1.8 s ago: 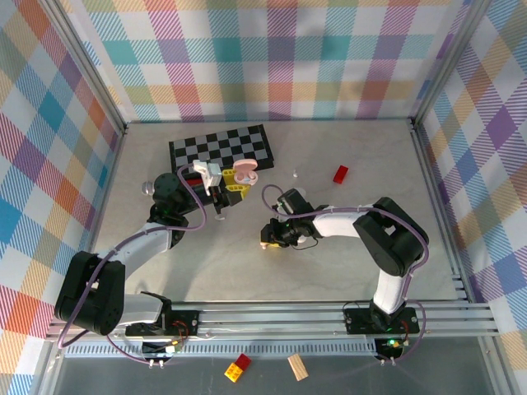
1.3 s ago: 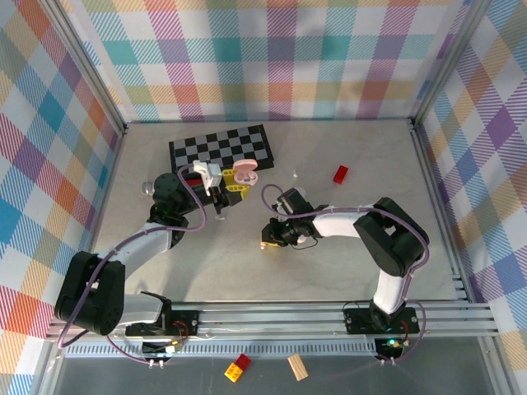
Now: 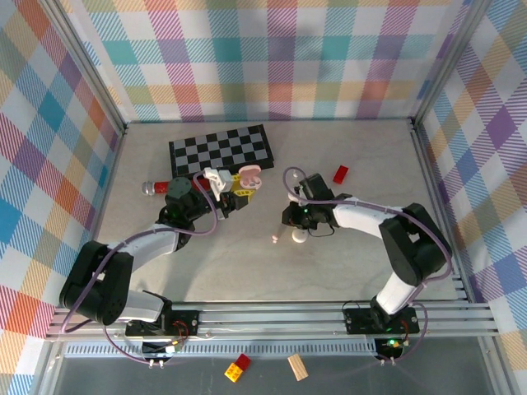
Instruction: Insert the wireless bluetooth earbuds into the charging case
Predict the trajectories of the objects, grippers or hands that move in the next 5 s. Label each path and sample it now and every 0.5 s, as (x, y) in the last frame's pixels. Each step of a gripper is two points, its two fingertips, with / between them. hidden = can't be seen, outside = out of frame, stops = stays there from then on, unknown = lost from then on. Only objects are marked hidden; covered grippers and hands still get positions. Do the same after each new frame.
pink charging case: (250, 177) (245, 174) (229, 166) (206, 156) (205, 155) (206, 156) (206, 156) (199, 153) (191, 151) stops
pink earbud: (274, 239) (254, 237) (254, 237) (254, 238) (253, 239) (256, 240) hidden hidden hidden hidden hidden
robot's left gripper: (249, 182)/(254, 190) (243, 178)/(248, 186) (228, 172)/(234, 178) (206, 162)/(213, 167) (205, 161)/(212, 166) (206, 162)/(213, 166) (206, 162)/(213, 166) (202, 160)/(210, 164) (190, 157)/(198, 159) stops
robot's right gripper: (283, 222)/(286, 222) (277, 220)/(284, 221) (251, 224)/(260, 225) (246, 234)/(256, 233) (247, 237)/(254, 236) (253, 238)/(258, 237) (264, 237)/(268, 235) (267, 235)/(275, 230) (263, 238)/(271, 231) (269, 240)/(273, 235) (271, 238)/(274, 235)

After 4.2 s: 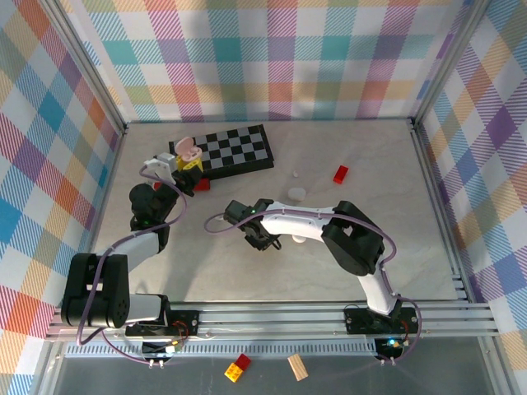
pink charging case: (189, 150) (192, 151) (195, 152) (202, 155) (223, 164) (245, 173) (256, 177) (260, 178) stops
robot's left gripper: (189, 156)/(197, 159) (189, 157)/(197, 160) (190, 158)/(198, 161) (206, 162)/(213, 166) (228, 173)/(235, 179) (246, 179)/(252, 186) (259, 184)/(264, 192) (262, 181)/(268, 189) stops
robot's right gripper: (266, 240)/(272, 234) (270, 239)/(273, 236) (275, 232)/(278, 229) (273, 207)/(277, 207) (270, 183)/(272, 184) (263, 175)/(265, 177) (257, 176)/(259, 177) (257, 177)/(259, 179) (258, 178)/(261, 179) (257, 178)/(263, 180) (262, 179)/(269, 181)

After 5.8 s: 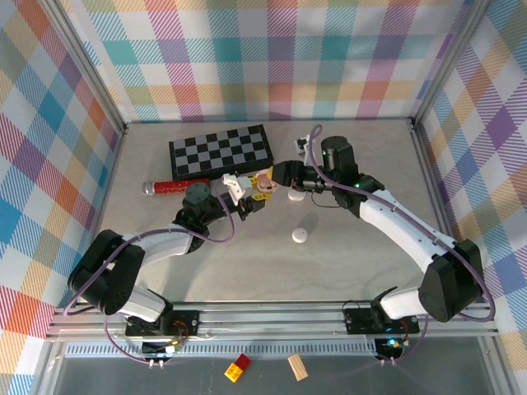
pink charging case: (267, 181) (267, 181) (267, 182) (268, 183) (268, 184) (268, 185) (268, 184) (267, 181) (266, 179) (268, 180) (272, 191)
robot's left gripper: (266, 184)/(270, 192) (266, 185)/(271, 193) (267, 185)/(271, 193) (267, 186)/(271, 194) (267, 185)/(271, 194) (267, 185)/(271, 194) (267, 184)/(271, 193) (266, 180)/(270, 189) (266, 179)/(270, 187) (262, 175)/(274, 197) (250, 191)/(266, 216)
robot's right gripper: (268, 174)/(275, 176) (268, 178)/(275, 181) (265, 176)/(272, 179) (266, 179)/(274, 181) (269, 170)/(276, 170) (262, 167)/(271, 168) (273, 173)/(281, 176) (270, 175)/(274, 183) (269, 175)/(270, 180) (271, 176)/(272, 179) (282, 186)/(285, 189)

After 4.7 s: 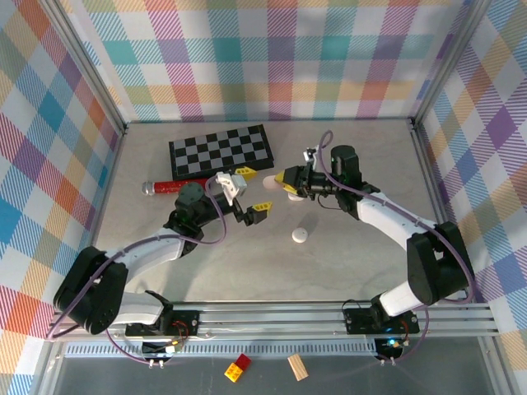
pink charging case: (273, 182) (271, 197) (249, 203) stops
robot's left gripper: (257, 175)/(272, 202) (248, 200)/(263, 222) (245, 204)/(261, 225) (248, 207)/(265, 228) (276, 215)/(296, 234) (286, 226)/(309, 238) (287, 236)/(305, 245) (290, 236)/(306, 243) (291, 234)/(307, 241) (293, 233)/(305, 239) (292, 219)/(302, 229)
robot's right gripper: (278, 179)/(280, 182) (274, 193)/(277, 196) (252, 198)/(256, 200) (257, 189)/(273, 191) (310, 203)/(331, 208) (348, 195)/(368, 205) (347, 200)/(367, 210) (345, 201)/(363, 210) (342, 202)/(360, 211) (341, 202)/(359, 212) (338, 197)/(354, 206)

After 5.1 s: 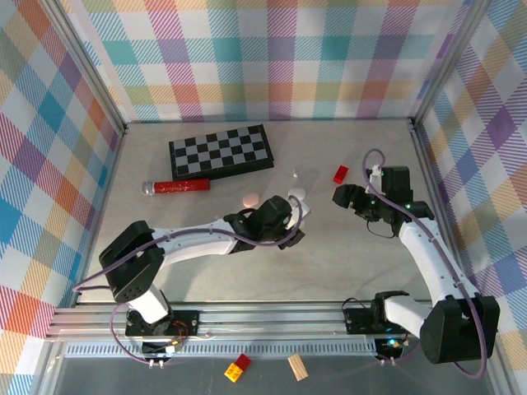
round white charging case: hidden (300, 230) (301, 231) (301, 231) (302, 220) (305, 201) (304, 195) (302, 196) stops
robot's left gripper: (290, 219)/(299, 231) (295, 221)/(300, 235) (297, 221)/(301, 236) (297, 221)/(301, 236) (295, 212)/(305, 238) (288, 191)/(298, 210) (300, 200)/(301, 216) (304, 202)/(303, 212) stops
robot's right gripper: (334, 197)/(350, 205) (315, 209)/(325, 214) (302, 221)/(308, 225) (299, 225)/(303, 227) (304, 218)/(306, 218) (312, 193)/(314, 192) (306, 196)/(307, 193) (304, 196)/(305, 193) stops

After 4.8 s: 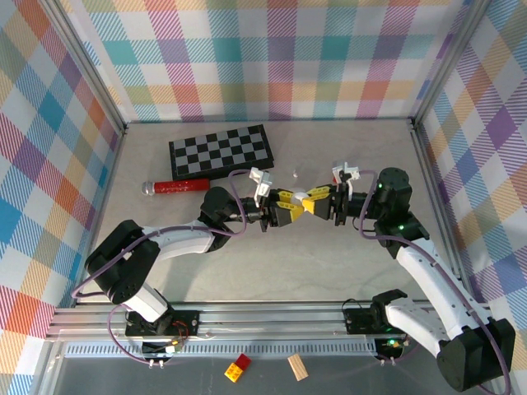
round white charging case: (300, 200) (300, 198) (299, 201) (299, 203) (290, 203) (276, 206) (274, 209) (275, 212) stops
white earbud: (295, 174) (295, 174) (295, 174) (295, 174) (295, 174) (295, 174) (295, 174) (295, 174) (301, 177) (308, 182) (315, 187)
robot's left gripper: (303, 203)/(303, 209) (303, 202)/(303, 209) (303, 204)/(303, 208) (302, 204)/(302, 207) (292, 208)/(292, 211) (276, 210)/(277, 214) (273, 215)/(275, 219) stops
robot's right gripper: (304, 201)/(305, 198) (305, 198)/(306, 196) (304, 203)/(307, 193) (301, 193)/(310, 184) (305, 180)/(318, 172) (298, 172)/(312, 174) (296, 171)/(305, 172) (292, 173)/(300, 173) (294, 177)/(299, 177) (312, 190)/(316, 191) (309, 183)/(320, 184)

